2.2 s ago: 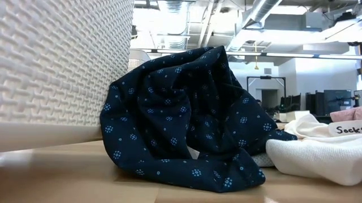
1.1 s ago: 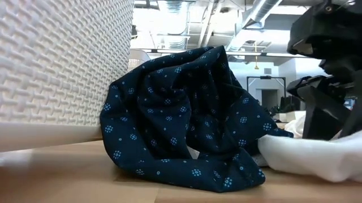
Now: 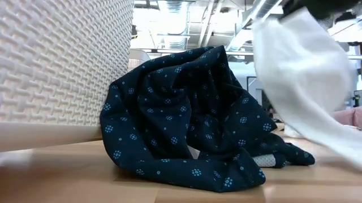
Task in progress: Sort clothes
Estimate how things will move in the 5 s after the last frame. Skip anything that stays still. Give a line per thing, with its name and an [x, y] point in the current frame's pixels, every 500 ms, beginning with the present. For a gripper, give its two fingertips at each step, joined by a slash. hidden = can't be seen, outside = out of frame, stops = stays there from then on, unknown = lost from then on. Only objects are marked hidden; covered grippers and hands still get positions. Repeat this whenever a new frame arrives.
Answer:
white mesh laundry bag labeled Socks: [308, 89] [243, 20] [221, 17] [235, 18] [219, 11] hidden hidden hidden hidden hidden hidden
robot's right gripper: [279, 27]/[278, 27] outside outside outside outside outside outside outside outside outside outside

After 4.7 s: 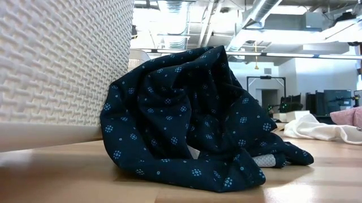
white woven laundry basket: [59, 70] [64, 80] [67, 82] stops
robot's right gripper: outside outside outside outside outside outside outside outside outside outside [299, 92]/[299, 92]

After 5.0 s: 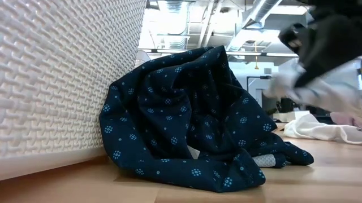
light gray sock: [315, 93] [253, 29] [242, 5] hidden hidden hidden hidden hidden hidden hidden hidden
robot's right gripper: [294, 87]/[293, 87] [241, 24]/[241, 24] outside outside outside outside outside outside outside outside outside

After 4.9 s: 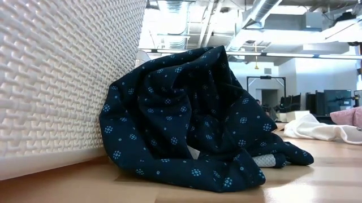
navy dotted boxer shorts: [193, 123] [193, 123] [193, 123] [193, 123] [193, 123] [193, 123] [193, 123] [193, 123] [187, 126] [175, 131] [176, 132]
robot's right gripper: outside outside outside outside outside/[279, 12] outside/[276, 4] outside/[267, 4] outside/[244, 18] [224, 34]/[214, 58] [189, 118]/[193, 115] [193, 153]/[198, 144]

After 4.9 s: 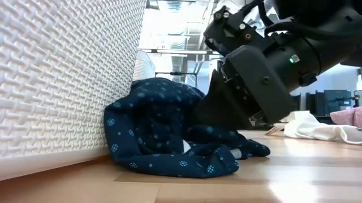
navy dotted boxer shorts: [174, 133] [183, 131] [200, 112] [222, 83] [239, 52] [232, 21] [221, 7] [210, 4] [207, 8] [192, 16] [177, 38]
robot's right gripper: [186, 146]/[193, 137] [203, 155]/[203, 155] [220, 96]/[220, 96] [236, 21]/[236, 22] outside outside outside outside outside outside outside

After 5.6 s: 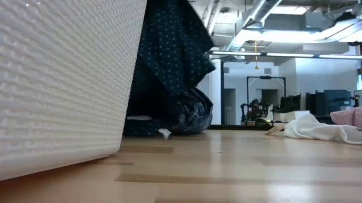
navy dotted boxer shorts: [159, 65] [156, 73] [153, 82] [150, 90] [149, 91] [149, 91] [149, 91] [149, 91] [149, 90] [149, 86] [148, 85]
robot's left gripper: outside outside [128, 15]/[128, 16] [116, 41]/[117, 43] [119, 44]/[120, 47] [133, 31]/[126, 29] [136, 46]/[122, 50] [134, 61]/[128, 63] [140, 47]/[140, 47] [145, 33]/[145, 33] [145, 33]/[145, 33]
robot's right gripper: outside outside outside outside outside outside outside [234, 10]/[233, 20] [192, 63]/[201, 69] [182, 76]/[192, 81] [176, 72]/[179, 75]

